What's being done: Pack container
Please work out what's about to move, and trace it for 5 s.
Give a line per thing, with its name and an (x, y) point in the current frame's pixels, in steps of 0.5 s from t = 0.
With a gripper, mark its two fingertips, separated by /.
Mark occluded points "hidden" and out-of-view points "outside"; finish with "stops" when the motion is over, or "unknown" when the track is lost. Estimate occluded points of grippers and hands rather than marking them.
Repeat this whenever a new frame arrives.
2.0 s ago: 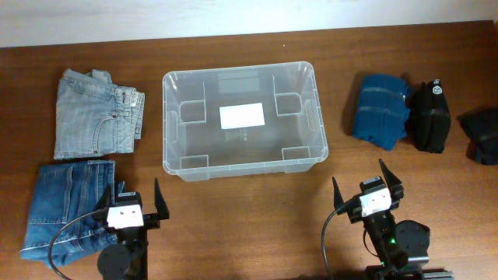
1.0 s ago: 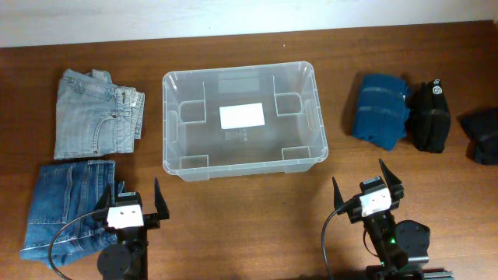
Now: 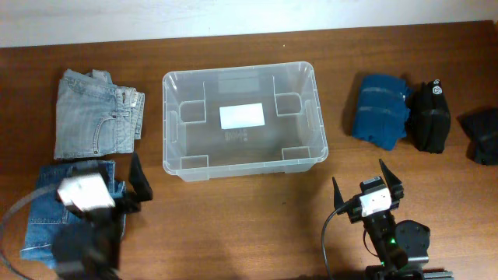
light blue folded jeans: (98, 114) (98, 114) (98, 114) (98, 114) (99, 114) (106, 111) (112, 109) (88, 74) (131, 65) (190, 67) (228, 86)
left gripper: (87, 160)/(135, 152) (41, 111)/(62, 114) (20, 88)/(41, 109) (58, 89)/(73, 100) (72, 98)/(84, 109) (79, 100)/(89, 108) (87, 103)/(95, 108) (76, 57)/(79, 61) (122, 40)/(124, 44) (185, 37)/(187, 42) (233, 60)/(236, 65)

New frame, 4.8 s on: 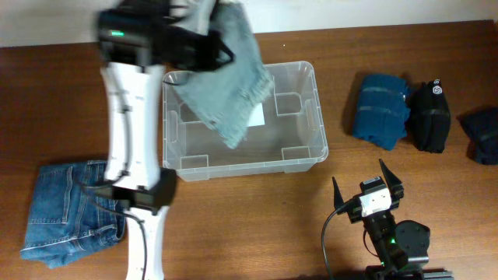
light blue folded jeans: (224, 78) (233, 97) (242, 117) (247, 124) (250, 129) (230, 128) (216, 127) (216, 126) stops
clear plastic bin: (244, 121) (244, 121) (244, 121) (243, 121) (241, 121) (238, 120) (237, 119) stops
left gripper: (230, 53)/(233, 59) (236, 71)/(241, 74) (242, 90)/(249, 89) (246, 98)/(255, 97) (249, 105)/(260, 104) (227, 103)/(242, 104) (202, 103)/(219, 103) (194, 111)/(209, 110) (190, 122)/(205, 120) (176, 110)/(190, 108) (150, 94)/(165, 91)

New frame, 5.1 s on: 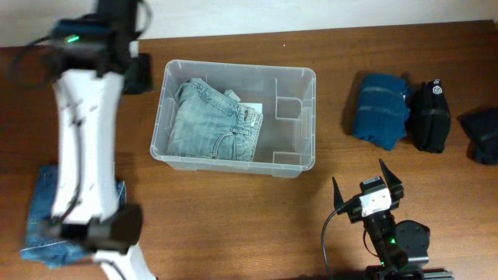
dark blue folded jeans: (75, 211) (75, 211) (75, 211) (75, 211) (75, 211) (78, 211) (85, 205) (101, 181) (102, 97) (146, 59) (213, 80)
left gripper: (132, 93)/(149, 89) (75, 126)/(95, 133) (17, 159)/(41, 177) (27, 165)/(47, 182) (44, 177)/(60, 193) (55, 184)/(64, 194) (64, 185)/(69, 190) (78, 157)/(82, 162) (87, 74)/(90, 81) (132, 33)/(134, 40) (206, 53)/(209, 60)

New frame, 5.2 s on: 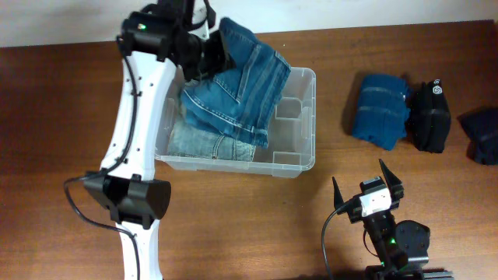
light blue folded jeans: (214, 123) (211, 127) (206, 131) (206, 131) (206, 131) (203, 132) (200, 133) stops
dark blue folded jeans: (236, 87) (219, 113) (202, 121) (202, 121) (202, 122) (197, 125) (193, 127) (189, 130) stops
clear plastic bin: (234, 118) (232, 122) (225, 127) (225, 127) (225, 127) (222, 128) (219, 128) stops
left gripper: (230, 59)/(233, 66) (211, 79)/(215, 88) (183, 96)/(201, 91) (182, 83)/(194, 82) (187, 96)/(199, 96) (174, 76)/(184, 87) (161, 56)/(168, 78) (146, 39)/(152, 70) (124, 37)/(133, 69) (109, 37)/(120, 69) (110, 39)/(121, 71)
right gripper: (333, 177)/(380, 159) (333, 177)/(380, 159) (333, 177)/(380, 159) (333, 177)/(380, 159) (333, 177)/(380, 159) (333, 177)/(380, 159) (333, 177)/(380, 159) (334, 175)/(381, 157) (340, 163)/(390, 148) (349, 146)/(392, 130) (364, 120)/(381, 97)

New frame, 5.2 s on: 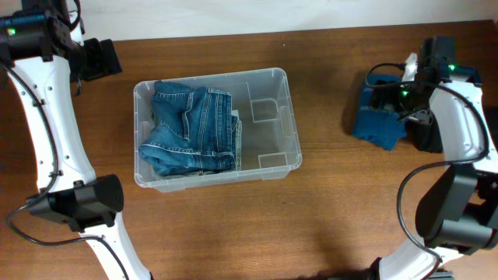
blue rolled garment: (381, 110) (380, 110) (379, 113) (383, 120) (335, 72) (267, 93) (262, 106) (257, 119) (258, 135) stops
left gripper: (110, 40)/(121, 72) (110, 40)/(121, 72) (110, 40)/(121, 72) (110, 40)/(121, 72) (107, 39)/(119, 71) (98, 40)/(110, 72) stops
right gripper: (370, 107)/(377, 81) (373, 112)/(379, 90) (376, 116)/(381, 95) (381, 114)/(384, 92) (339, 76)/(342, 51) (266, 101)/(266, 75) (257, 113)/(255, 88) (248, 126)/(244, 102) (263, 143)/(237, 109) (315, 73)/(319, 37) (399, 96)/(406, 66)

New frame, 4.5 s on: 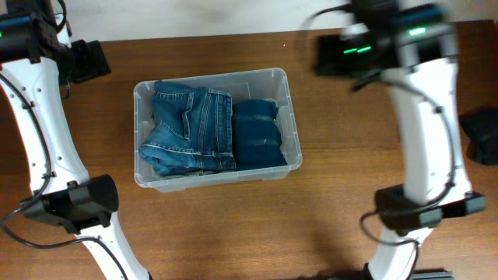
black rolled garment with white logo: hidden (430, 117) (430, 117) (428, 122) (356, 96) (280, 74) (265, 91) (262, 104) (258, 117) stops
right gripper: (315, 73)/(319, 37) (399, 96)/(406, 66) (419, 116)/(425, 93) (421, 122)/(425, 103) (355, 100)/(356, 82) (283, 81)/(280, 63) (262, 102)/(256, 83) (257, 115)/(251, 95) (252, 128)/(246, 107) (247, 138)/(238, 104) (233, 117)/(221, 96)

